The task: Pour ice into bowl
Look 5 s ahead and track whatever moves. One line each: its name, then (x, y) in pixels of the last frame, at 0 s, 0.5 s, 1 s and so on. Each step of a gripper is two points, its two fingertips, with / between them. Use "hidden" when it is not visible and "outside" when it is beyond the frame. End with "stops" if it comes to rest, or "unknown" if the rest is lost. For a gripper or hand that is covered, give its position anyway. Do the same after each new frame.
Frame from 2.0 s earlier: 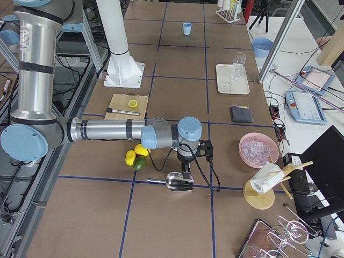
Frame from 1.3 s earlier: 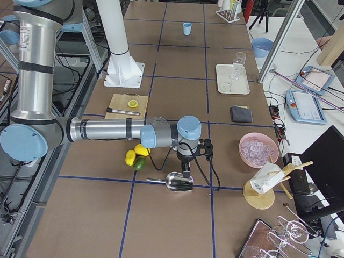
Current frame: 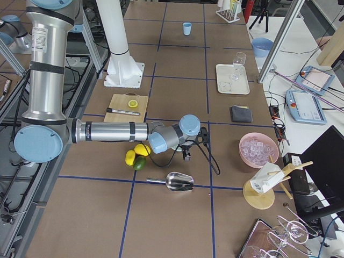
pale green bowl: (180, 144) (180, 144) (180, 144) (182, 138) (184, 129) (185, 97) (185, 68) (186, 64) stops
robot's right gripper: (182, 141)/(184, 156) (182, 141)/(184, 156) (179, 143)/(180, 157) (179, 148)/(180, 154) (184, 136)/(184, 137) (189, 100)/(188, 101) (182, 73)/(182, 74) (180, 67)/(180, 68) (179, 69)/(179, 69) (181, 64)/(177, 71) (189, 57)/(183, 68)

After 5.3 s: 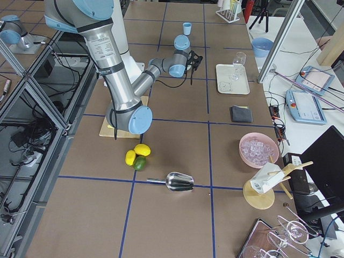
robot's left gripper: outside (193, 8)/(190, 11) (186, 11)/(185, 14) (182, 16)/(182, 19) (179, 20)/(179, 25) (180, 23)/(180, 28) (182, 26)/(182, 31) (186, 23)/(186, 29) (189, 25)/(190, 30) stops

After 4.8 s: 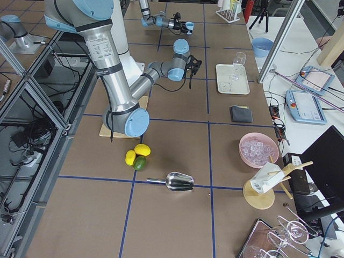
light blue cup: (189, 28) (190, 27) (189, 29) (187, 31) (184, 36) (182, 43) (183, 45) stops
robot's left gripper: (191, 25)/(192, 30) (192, 25)/(193, 30) (194, 24)/(193, 28) (195, 23)/(193, 29) (188, 36)/(185, 42) (188, 42)/(183, 49) (188, 48)/(184, 55) (188, 48)/(184, 53) (188, 48)/(184, 52) stops

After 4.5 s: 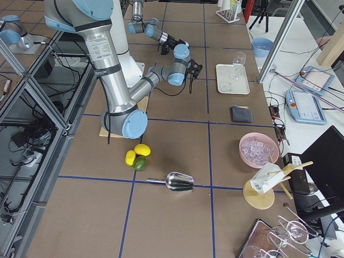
light blue cup: (184, 47) (183, 47) (183, 47) (182, 45) (183, 39) (184, 33) (184, 28) (185, 25) (186, 24) (186, 26) (187, 28)
robot's left gripper: (188, 48)/(184, 51) (189, 47)/(185, 50) (189, 45)/(184, 50) (186, 44)/(182, 51) (183, 38)/(182, 45) (185, 31)/(185, 37) (186, 27)/(186, 32) (187, 23)/(187, 28) (188, 22)/(188, 26) (189, 27)/(189, 31) (190, 26)/(190, 30)

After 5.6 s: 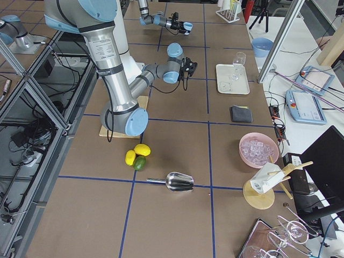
robot's left gripper: (190, 26)/(190, 31) (189, 25)/(189, 31) (187, 26)/(187, 32) (183, 26)/(182, 32) (179, 26)/(176, 32) (174, 23)/(169, 28) (177, 20)/(171, 25) (193, 9)/(187, 15) outside/(201, 5) stops
robot's right gripper: (188, 68)/(182, 79) (188, 68)/(182, 79) (188, 68)/(182, 79) (188, 68)/(182, 79) (188, 68)/(181, 78) (187, 66)/(181, 77) (185, 60)/(180, 71) (185, 59)/(179, 70) (184, 59)/(179, 69) (181, 64)/(177, 72) (179, 70)/(178, 72)

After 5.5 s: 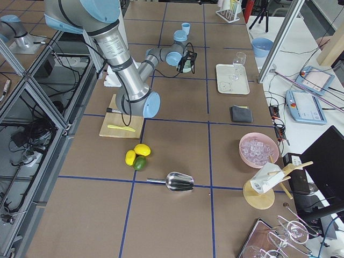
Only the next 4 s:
pale green bowl: (185, 66) (183, 86) (182, 104) (182, 118) (182, 127) stops
robot's right gripper: (181, 71)/(181, 72) (181, 88)/(181, 88) (180, 118)/(180, 119) (183, 135)/(183, 136) (185, 137)/(185, 138) (185, 137)/(185, 138) (183, 137)/(183, 138) (183, 128)/(184, 139) (190, 126)/(190, 142)

